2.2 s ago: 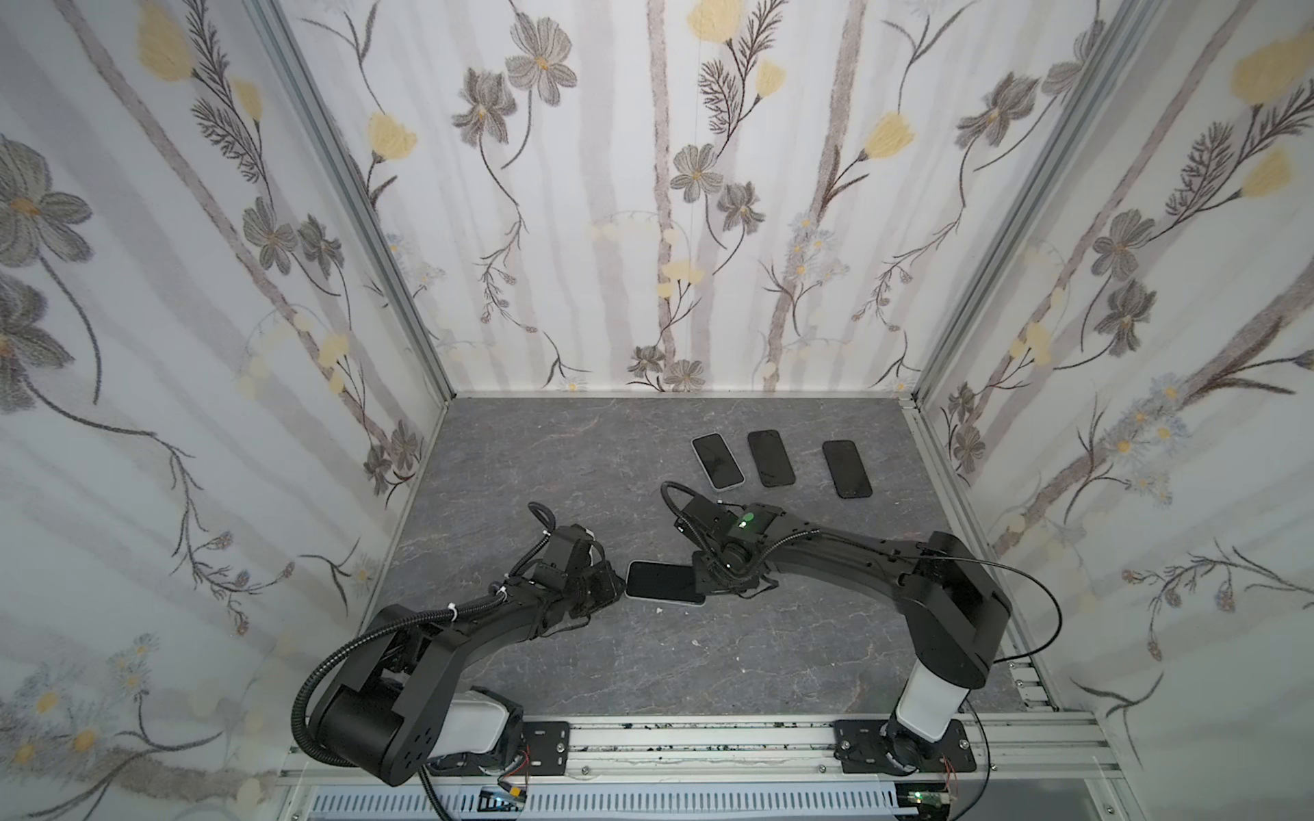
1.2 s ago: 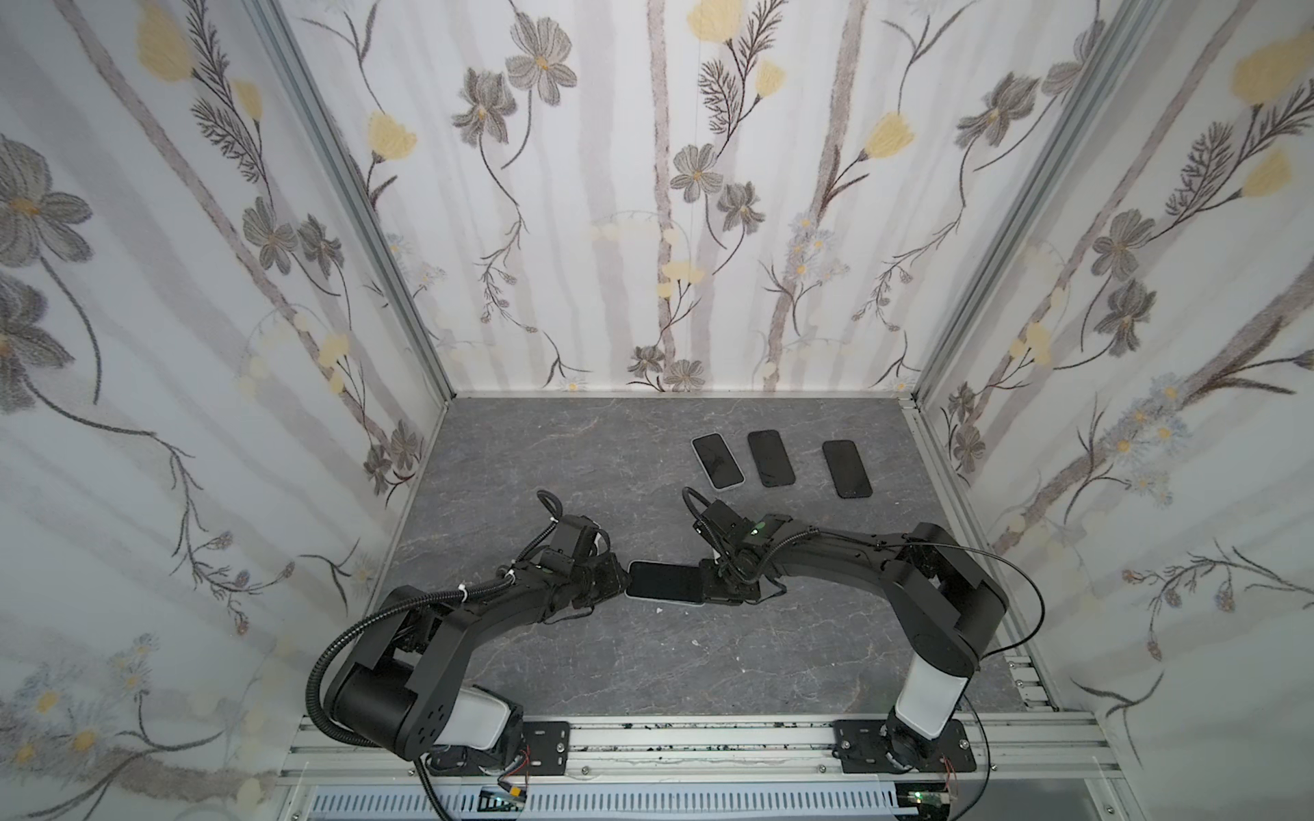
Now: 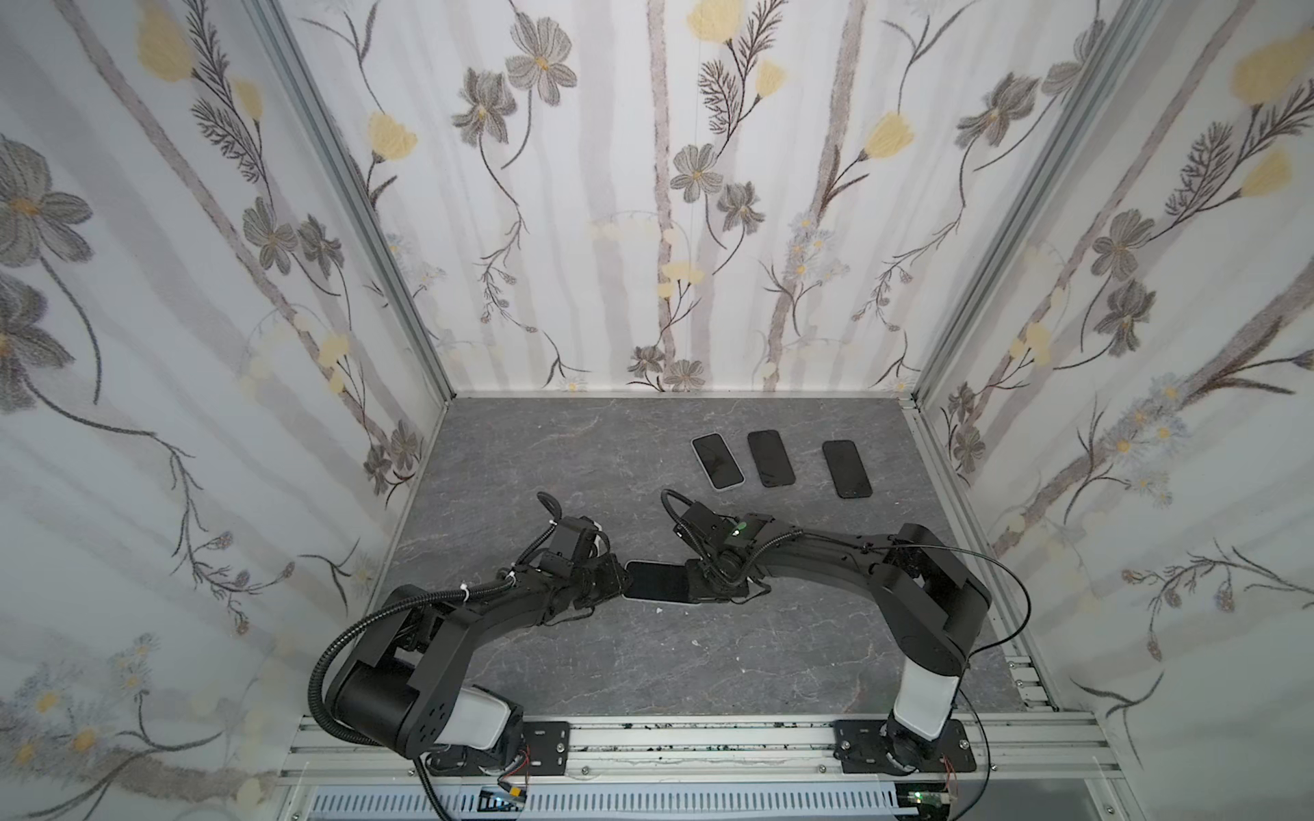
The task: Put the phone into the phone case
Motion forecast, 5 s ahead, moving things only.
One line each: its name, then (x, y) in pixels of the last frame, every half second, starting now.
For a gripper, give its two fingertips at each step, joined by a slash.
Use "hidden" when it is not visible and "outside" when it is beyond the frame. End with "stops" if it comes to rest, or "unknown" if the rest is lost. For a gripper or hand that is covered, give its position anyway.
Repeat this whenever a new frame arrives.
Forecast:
black phone in pale case: (663, 583) (663, 583) (663, 583) (663, 583) (663, 583) (663, 583) (664, 576) (673, 548) (680, 517) stops
left gripper: (626, 581)/(626, 575) (625, 578)/(625, 572) (624, 575)/(624, 569) (621, 558)/(622, 550) (618, 540)/(620, 530) (577, 539)/(581, 516) (569, 548)/(571, 519) (570, 546)/(572, 518) (565, 528)/(563, 502) (546, 506)/(538, 480) (533, 544)/(522, 511)
right gripper: (690, 595)/(690, 589) (692, 582)/(692, 576) (694, 566)/(694, 560) (679, 564)/(677, 556) (665, 560)/(659, 550) (659, 592)/(652, 564) (659, 596)/(666, 559) (661, 562)/(684, 534) (666, 504)/(694, 482) (702, 472)/(705, 440) (827, 529)/(831, 500)

